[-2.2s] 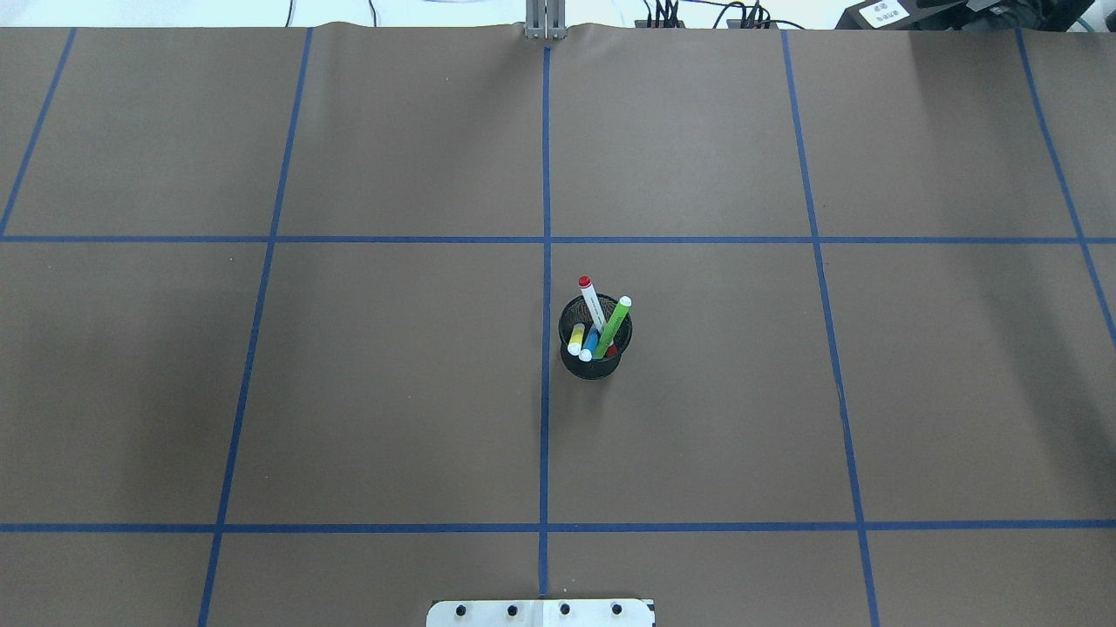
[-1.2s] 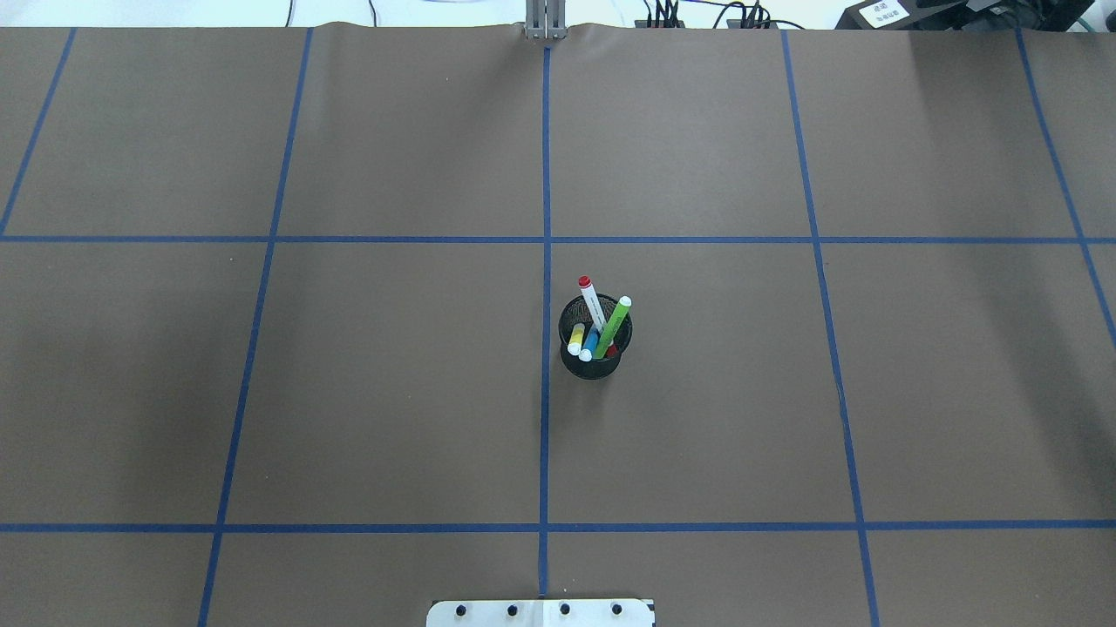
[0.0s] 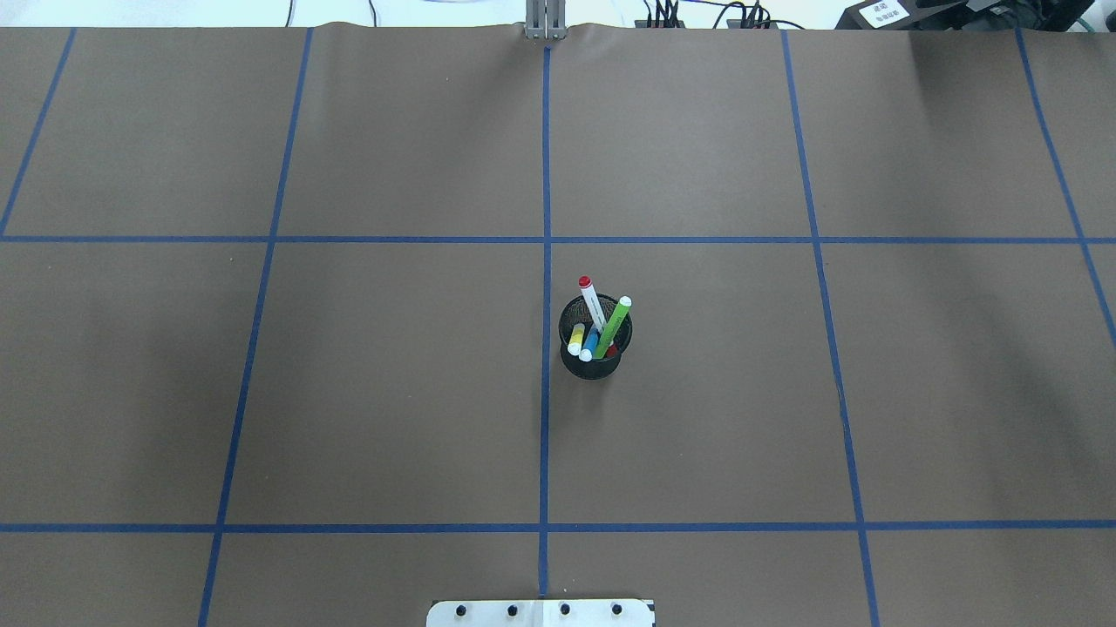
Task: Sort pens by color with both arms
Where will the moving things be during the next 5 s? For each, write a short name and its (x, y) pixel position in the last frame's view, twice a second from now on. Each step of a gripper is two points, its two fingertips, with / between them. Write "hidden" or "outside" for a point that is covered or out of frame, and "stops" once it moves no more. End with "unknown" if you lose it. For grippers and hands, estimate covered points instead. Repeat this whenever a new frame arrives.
robot's right gripper: outside (980, 152)/(1052, 154) (792, 176)/(868, 187) (698, 270)/(777, 278) (656, 337)/(731, 333) (629, 355)/(701, 330) (587, 363)/(650, 326) (587, 375)/(642, 317) (591, 374)/(637, 322) (585, 366)/(624, 321) (578, 359)/(609, 324)

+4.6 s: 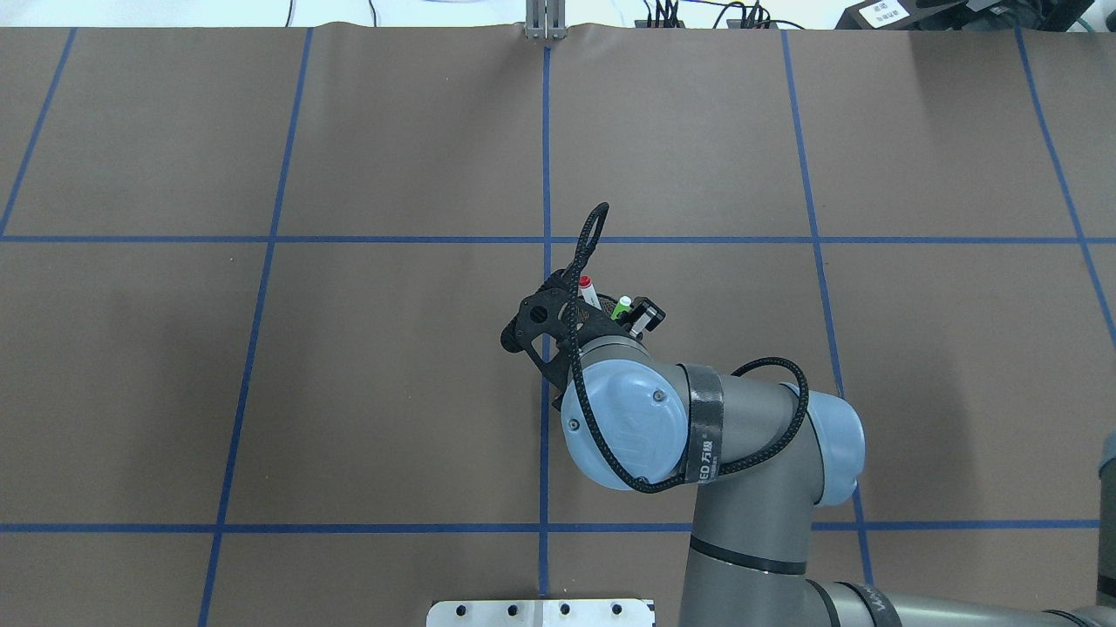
robot's right gripper: (584, 365)/(622, 321) (578, 359)/(608, 323) (581, 356)/(606, 324) (572, 353)/(597, 321) (575, 356)/(600, 324) (576, 360)/(598, 330) (581, 360)/(601, 333) (583, 358)/(599, 336) stops

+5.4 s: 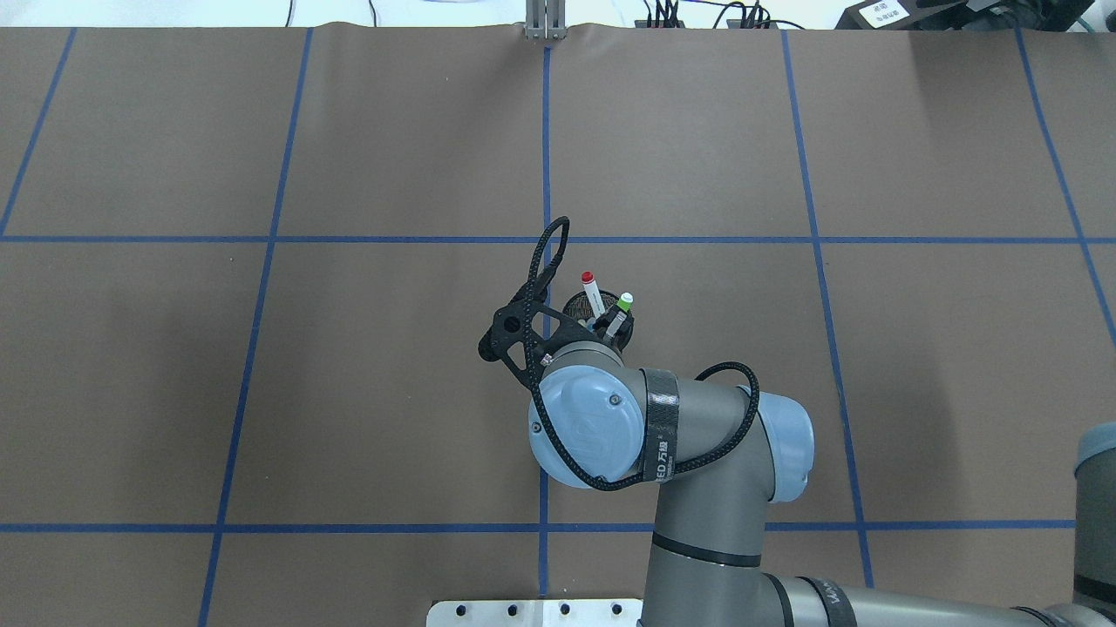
blue pen: hidden hidden hidden hidden hidden (577, 245) (618, 183) (652, 160) hidden hidden hidden
robot's right gripper: (581, 352)/(590, 340) (577, 345)/(586, 333) (586, 331)/(596, 320) (587, 322)/(598, 311) (571, 304)/(584, 293) (563, 244)/(578, 236) (607, 170)/(622, 166) (658, 131)/(672, 128) (653, 129)/(666, 127) (633, 130)/(646, 128) (626, 136)/(638, 134)

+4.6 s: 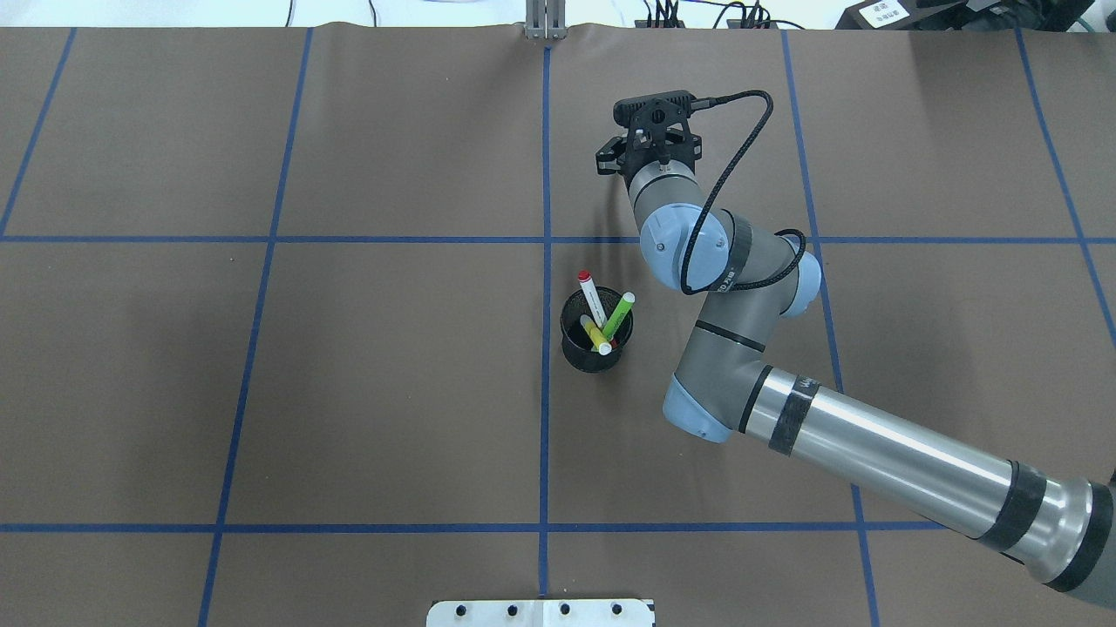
robot's left gripper: outside outside outside outside outside outside (38, 100)/(108, 111) (157, 131)/(227, 135) (295, 144)/(369, 143) (435, 163)/(510, 159) (505, 212)/(578, 204)
robot's right gripper: (632, 131)/(645, 129) (625, 136)/(637, 134) (621, 146)/(633, 144) (602, 150)/(634, 144) (578, 122)/(641, 112) (649, 31)/(719, 27) (771, 0)/(849, 6) (911, 56)/(995, 57) (934, 103)/(1016, 108) (928, 114)/(1008, 123) (924, 117)/(1003, 127)

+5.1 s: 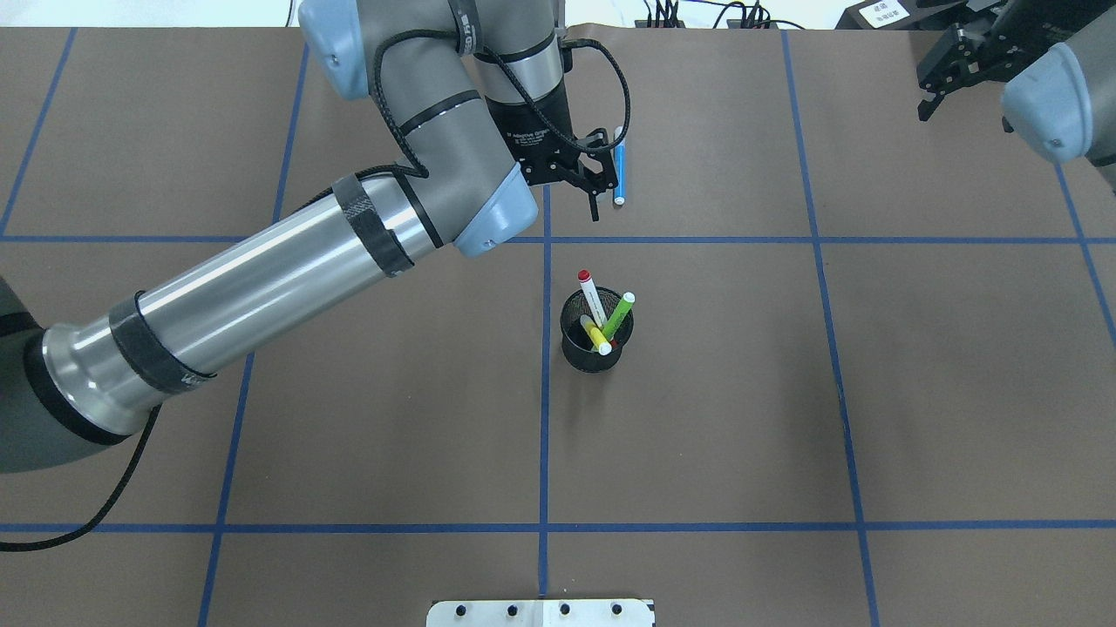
robot's left gripper: (516, 224)/(589, 214) (536, 246)/(604, 233) (549, 259)/(604, 249) (561, 267)/(600, 261) (566, 269)/(596, 265) (570, 269)/(594, 265) (571, 268)/(593, 265) (579, 267)/(592, 265) (592, 263)/(592, 263) (569, 263)/(611, 256) (556, 268)/(624, 257)

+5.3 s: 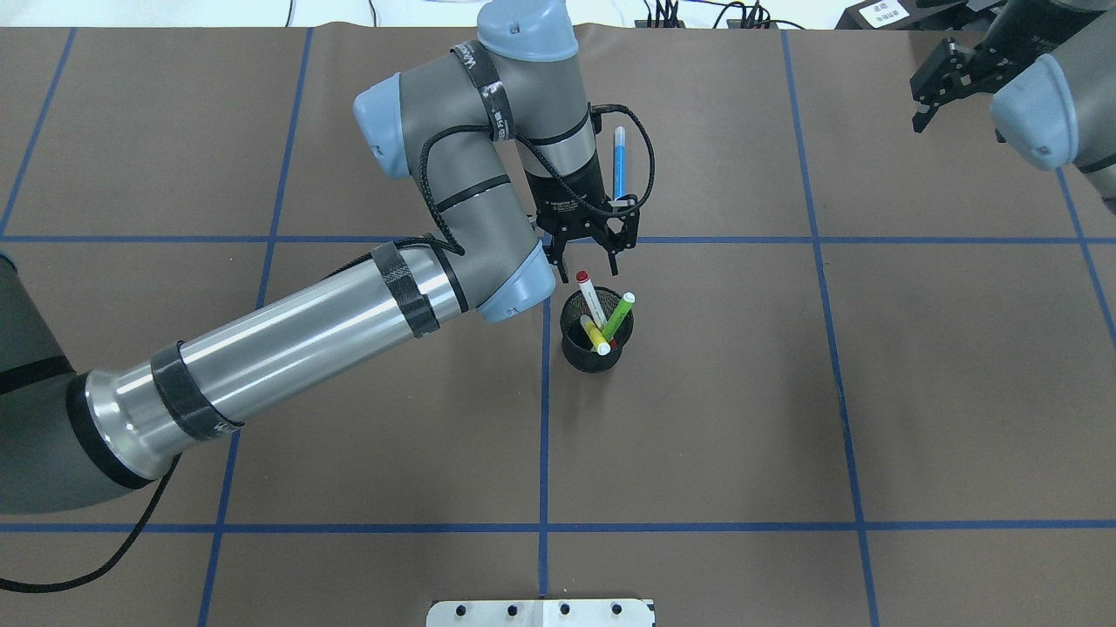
red and white pen: (596, 312) (598, 311) (600, 310) (599, 306) (595, 287) (572, 252) (550, 190) (537, 118) (527, 60) hidden hidden
robot's left gripper: (561, 276)/(619, 266) (579, 278)/(603, 275) (582, 278)/(601, 275) (585, 277)/(598, 275) (581, 254)/(595, 251) (553, 216)/(566, 213) (526, 163)/(541, 159) (513, 72)/(527, 69) (512, 42)/(526, 40) (508, 78)/(521, 76) (516, 90)/(528, 87)

